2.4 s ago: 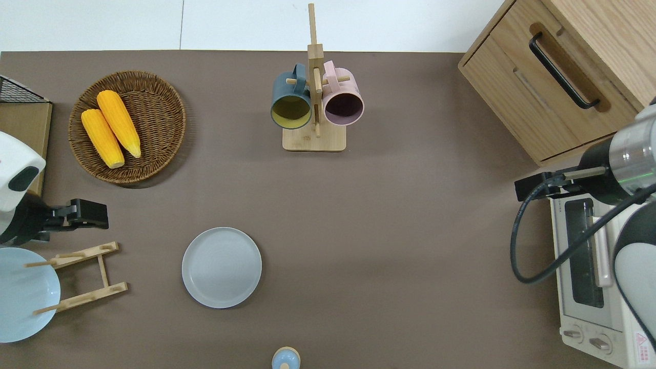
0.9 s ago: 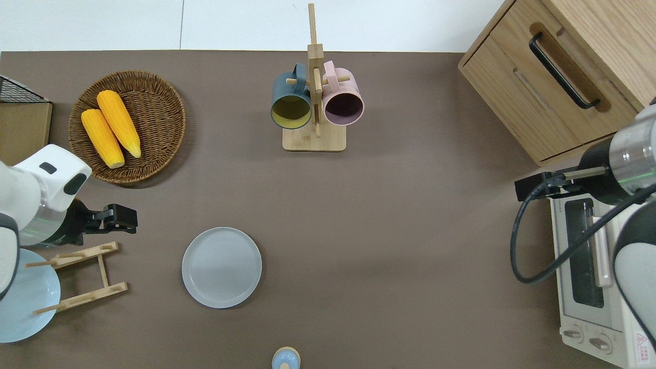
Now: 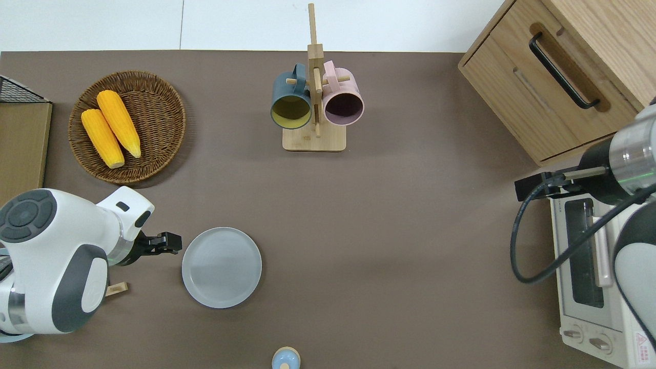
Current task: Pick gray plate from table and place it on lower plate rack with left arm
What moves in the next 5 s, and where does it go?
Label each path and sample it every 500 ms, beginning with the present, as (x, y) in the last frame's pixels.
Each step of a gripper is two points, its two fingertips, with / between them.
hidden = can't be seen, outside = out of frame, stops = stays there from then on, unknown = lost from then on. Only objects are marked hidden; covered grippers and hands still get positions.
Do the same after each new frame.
gray plate: (221, 268) (221, 268) (221, 268) (221, 268) (221, 268) (221, 267) (214, 263) (204, 258) (193, 253) (184, 251) (169, 248)
left gripper: (181, 240)/(179, 249) (188, 246)/(186, 256) (202, 253)/(199, 263) (204, 255)/(202, 265) (203, 256)/(202, 264) (202, 256)/(201, 263) (193, 252)/(192, 260) (180, 246)/(179, 255) (166, 240)/(166, 249) (157, 238)/(157, 247) (142, 235)/(142, 244)

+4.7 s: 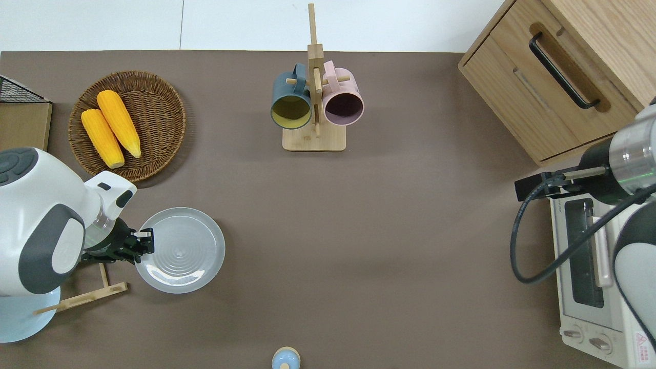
gray plate: (180, 250) (136, 257) (70, 274) (48, 275) (44, 274) (62, 279) (71, 283) stops
left gripper: (153, 237)/(153, 246) (117, 241)/(117, 250) (65, 254)/(63, 262) (39, 258)/(37, 265) (26, 261)/(25, 269) (31, 277)/(27, 284) (41, 283)/(35, 290) (40, 282)/(32, 292) (68, 262)/(62, 275) (96, 242)/(93, 258) (121, 225)/(120, 244)

